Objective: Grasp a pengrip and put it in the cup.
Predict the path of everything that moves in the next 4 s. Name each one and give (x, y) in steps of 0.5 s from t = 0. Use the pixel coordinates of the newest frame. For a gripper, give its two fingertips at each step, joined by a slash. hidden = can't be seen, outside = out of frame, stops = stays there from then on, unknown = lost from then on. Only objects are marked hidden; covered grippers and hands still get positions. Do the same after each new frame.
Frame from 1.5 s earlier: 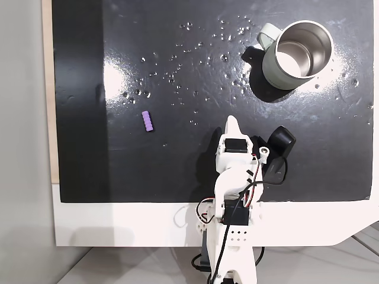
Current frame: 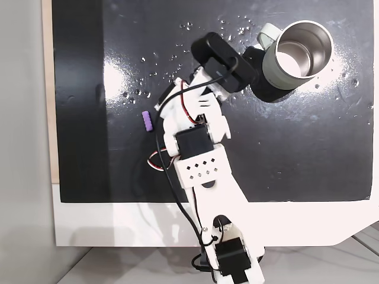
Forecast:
white robot gripper: (185, 106)/(172, 95) (160, 117)/(141, 109) (158, 122)/(140, 120) (153, 124)/(142, 123) (152, 120)/(145, 120) (156, 115)/(149, 114) (240, 89)/(236, 84) (297, 54)/(295, 47) (310, 43)/(307, 35)

